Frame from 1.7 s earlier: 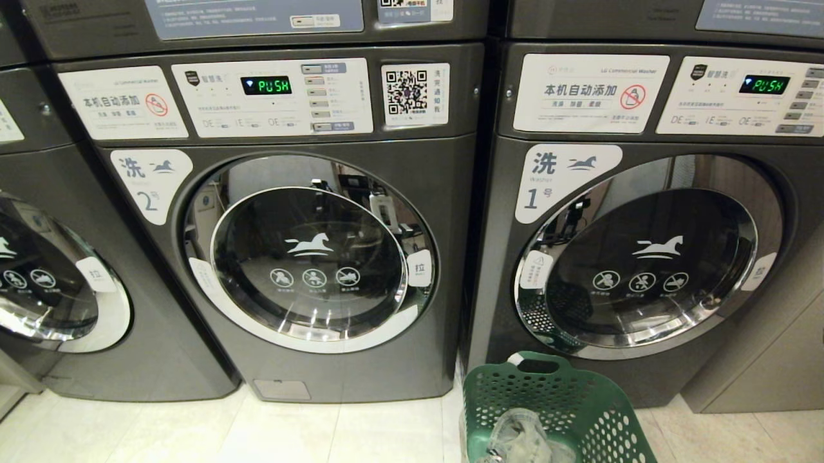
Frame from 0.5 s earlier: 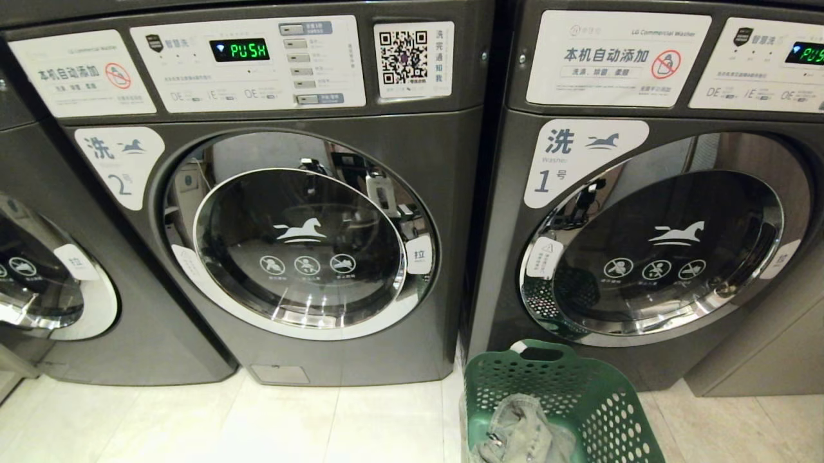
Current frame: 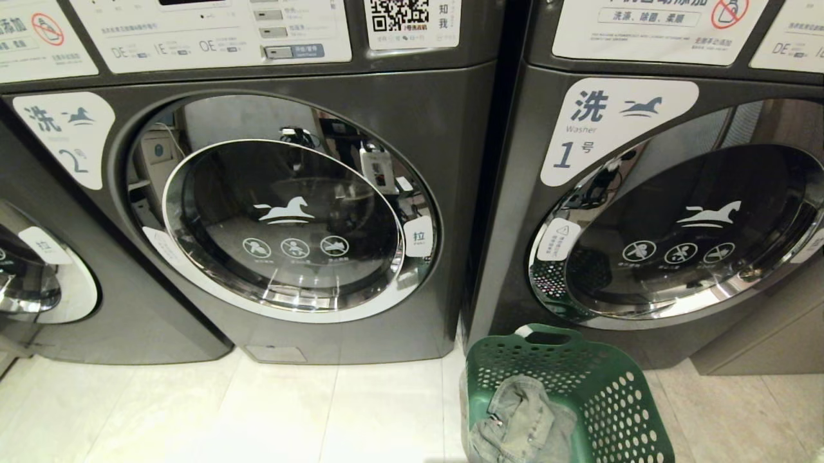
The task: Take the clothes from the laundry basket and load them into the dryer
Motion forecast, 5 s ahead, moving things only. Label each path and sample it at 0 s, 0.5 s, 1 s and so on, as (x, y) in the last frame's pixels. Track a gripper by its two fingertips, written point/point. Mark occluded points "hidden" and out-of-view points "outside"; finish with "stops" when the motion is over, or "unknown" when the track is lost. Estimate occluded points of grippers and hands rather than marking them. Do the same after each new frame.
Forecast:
grey-green trousers: (521, 422) (525, 411) (525, 394) (526, 379) (531, 364) (534, 354) (534, 351) (534, 352) (534, 353) (543, 358) (569, 373)
right gripper: outside (767, 364)/(708, 450) (697, 359)/(653, 439) (646, 347)/(612, 414) (612, 343)/(583, 400) (598, 333)/(567, 388) (583, 322)/(549, 374) (568, 321)/(535, 364) (559, 331)/(537, 362) (567, 338)/(553, 359) (607, 340)/(596, 358)

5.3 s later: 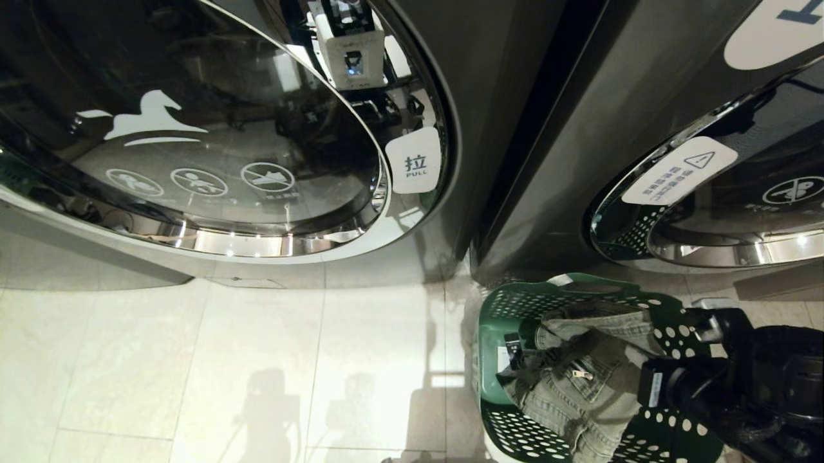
grey-green trousers: (586, 382) (639, 390) (689, 401) (715, 424) (698, 431) (677, 436) (674, 436) (672, 441) (670, 446) (668, 451) (691, 455)
right gripper: (633, 341)/(626, 356) (687, 380)/(680, 395) (734, 414)/(727, 428) outside outside outside outside outside outside outside outside

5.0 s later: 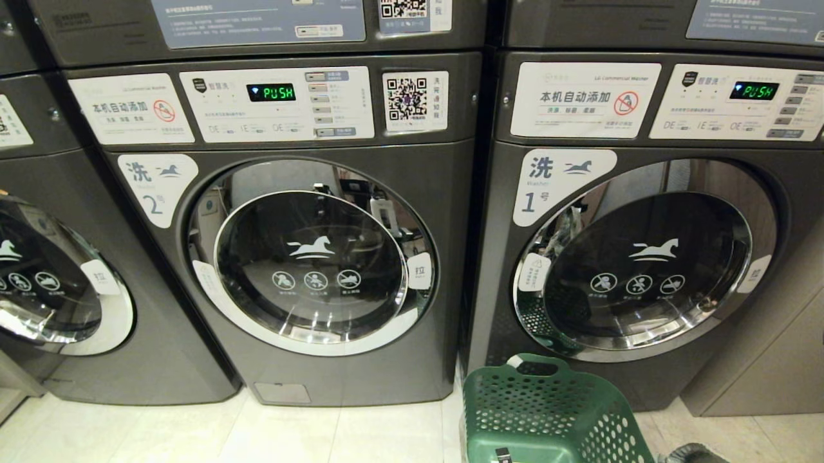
round chrome-rimmed dryer door: hidden hidden hidden hidden hidden (221, 19) (199, 35) (204, 47) (211, 55) (215, 61) (217, 64)

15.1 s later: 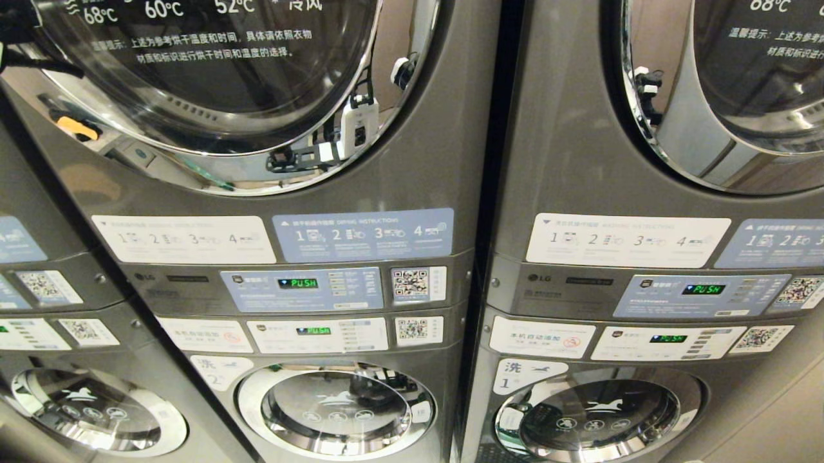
round chrome-rimmed dryer door: (225, 75) (217, 78) (209, 82) (200, 87) (193, 93) stops

